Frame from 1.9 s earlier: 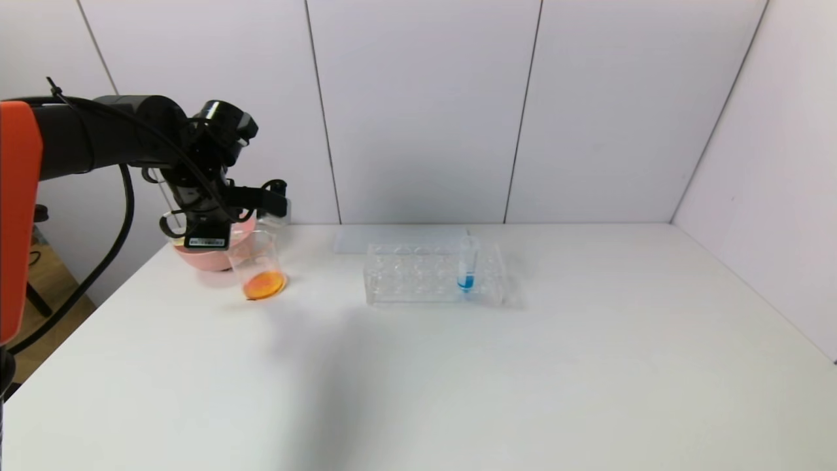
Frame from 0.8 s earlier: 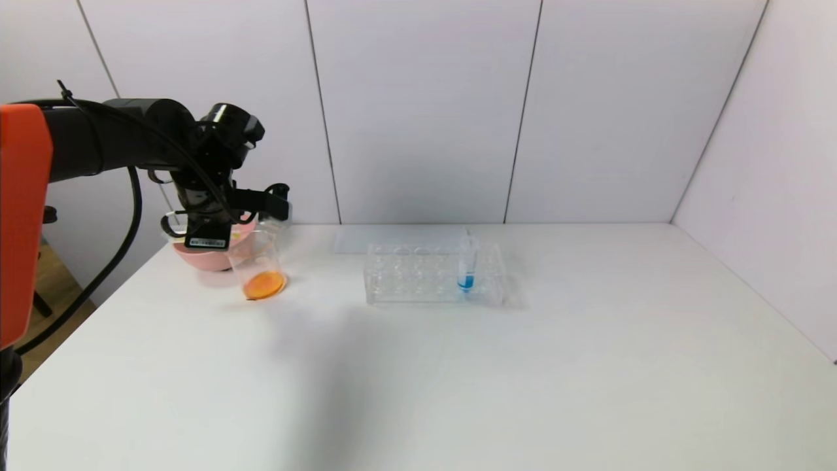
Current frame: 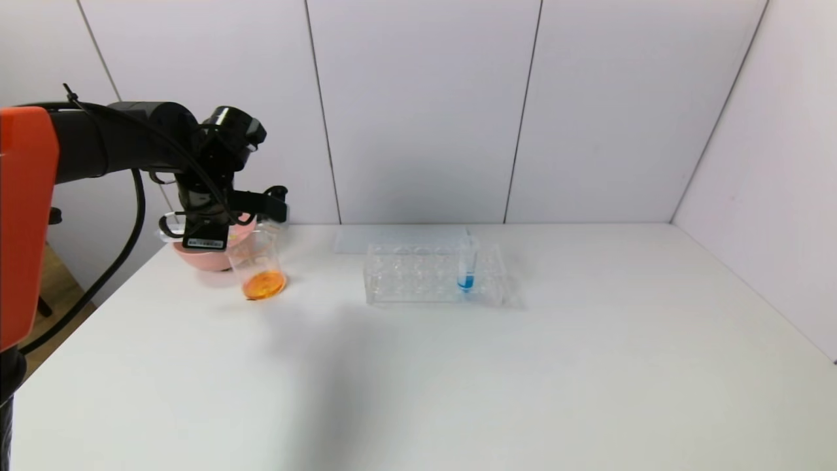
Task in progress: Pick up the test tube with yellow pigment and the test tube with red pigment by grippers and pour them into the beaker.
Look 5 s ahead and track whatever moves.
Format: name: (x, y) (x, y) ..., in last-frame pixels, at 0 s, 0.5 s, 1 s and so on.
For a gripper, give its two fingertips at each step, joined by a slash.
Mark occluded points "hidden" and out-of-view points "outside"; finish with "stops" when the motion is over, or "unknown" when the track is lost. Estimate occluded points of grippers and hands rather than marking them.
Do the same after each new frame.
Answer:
test tube with yellow pigment: (211, 224) (211, 224) (210, 224) (210, 224) (206, 222) (195, 215) (200, 208) (197, 182) (199, 180) (203, 183) (207, 191)
robot's left gripper: (212, 225)/(211, 237) (212, 225)/(210, 237) (211, 223)/(209, 235) (211, 222)/(209, 234) (211, 220)/(209, 232) (200, 206)/(201, 218) (207, 194)/(213, 205) (201, 167)/(210, 173) (172, 136)/(184, 140) (186, 155)/(197, 155) (197, 183)/(207, 183)

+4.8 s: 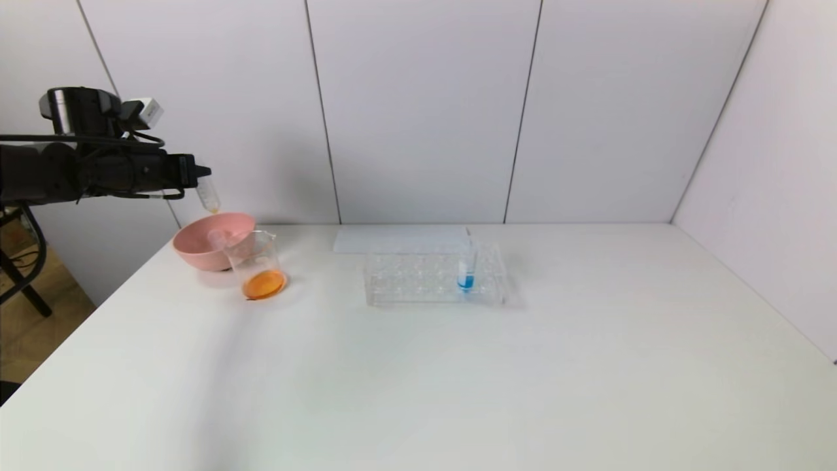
test tube with yellow pigment: (205, 186) (209, 199) (212, 212) (213, 219) (210, 225) (206, 232) stops
robot's left gripper: (193, 171)/(203, 170) (200, 195)/(211, 195) (201, 205)/(211, 204) (200, 206)/(210, 205) (200, 208)/(210, 207) (191, 208)/(216, 206) (180, 206)/(225, 202) (173, 196)/(219, 192) (153, 166)/(206, 164) (88, 117)/(153, 117) outside/(52, 39)

